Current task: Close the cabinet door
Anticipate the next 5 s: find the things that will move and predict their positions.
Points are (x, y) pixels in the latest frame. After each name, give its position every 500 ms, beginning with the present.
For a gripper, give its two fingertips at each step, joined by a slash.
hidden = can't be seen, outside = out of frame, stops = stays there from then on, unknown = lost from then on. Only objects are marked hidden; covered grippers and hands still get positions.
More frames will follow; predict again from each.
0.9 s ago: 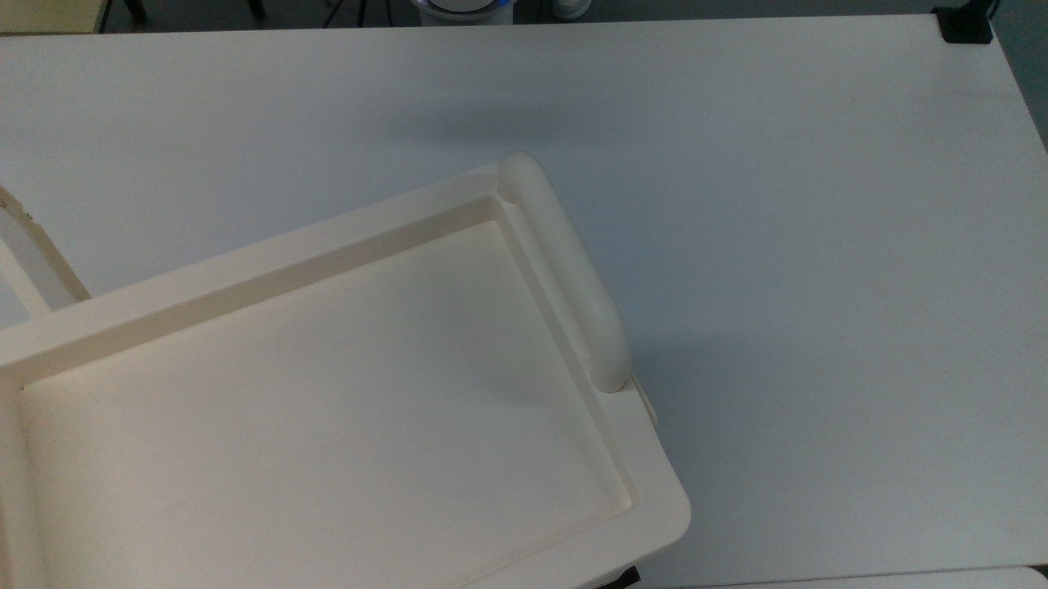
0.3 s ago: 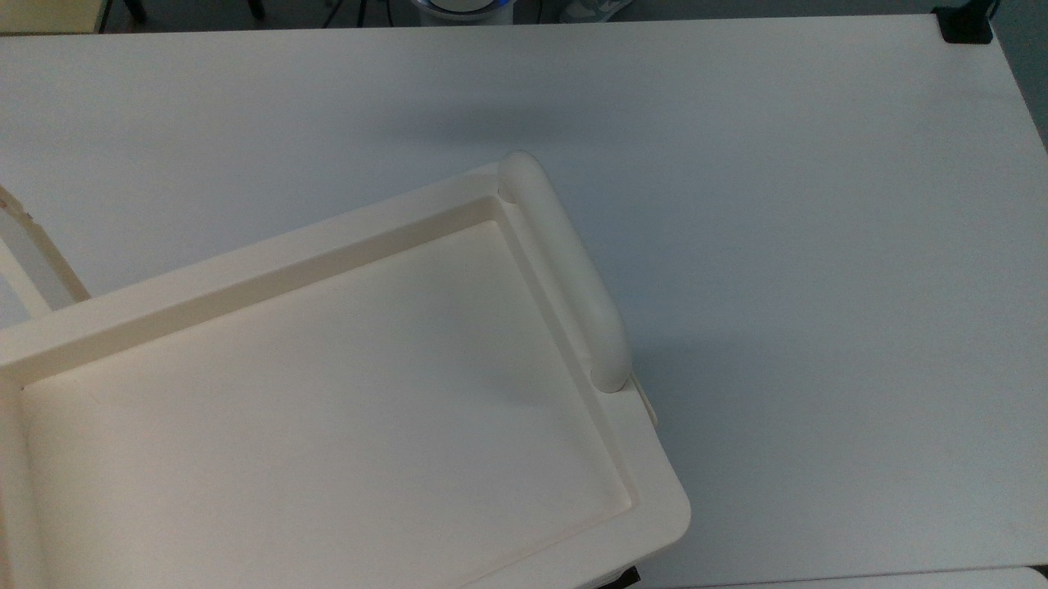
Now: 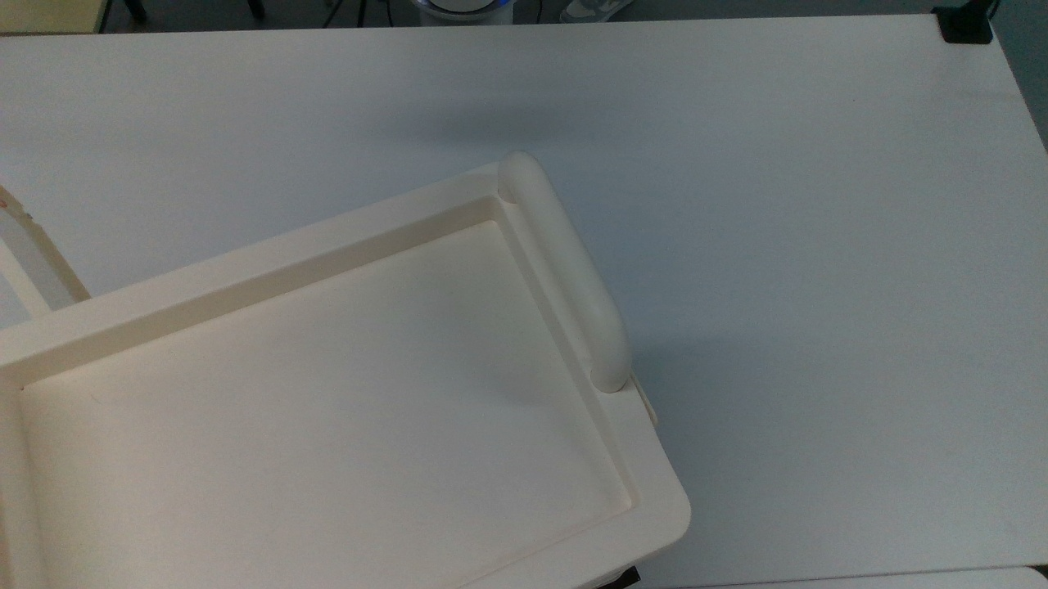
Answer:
white cabinet door: (46, 294) (46, 294) (46, 294) (46, 294) (46, 294) (46, 294) (46, 294) (58, 276) (92, 239) (133, 230) (185, 229)
black robot gripper: outside outside (298, 10)/(341, 10) (268, 34)/(283, 32) outside outside outside outside outside (58, 190)/(61, 190) (166, 219)/(169, 219)

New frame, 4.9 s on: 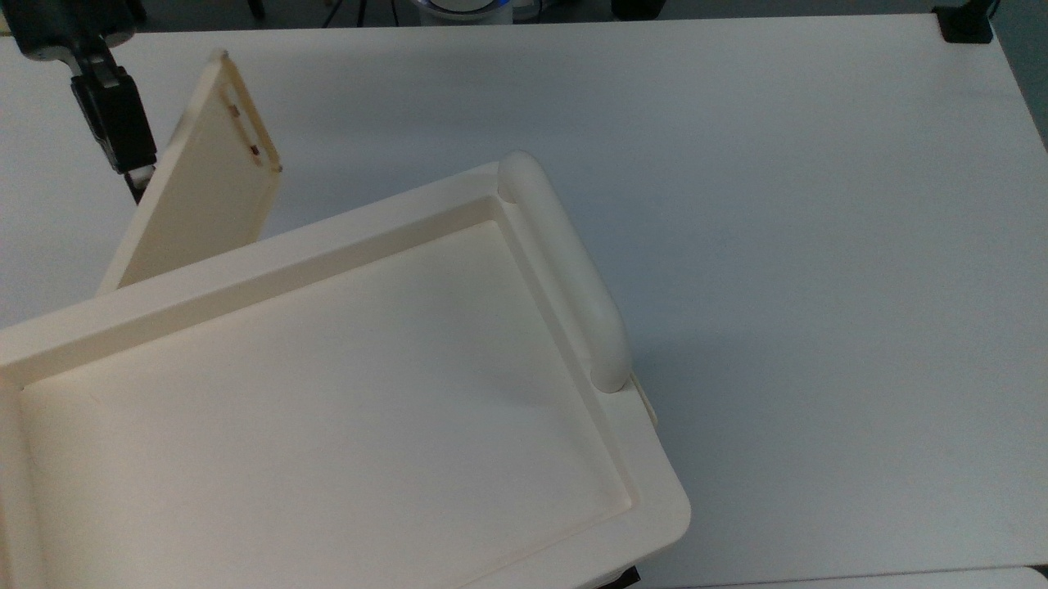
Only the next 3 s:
black robot gripper: (149, 209)/(152, 209) (224, 252)/(227, 252) (283, 287)/(287, 287) (278, 246)/(283, 245) (283, 115)/(292, 110) outside (427, 13)/(432, 11)

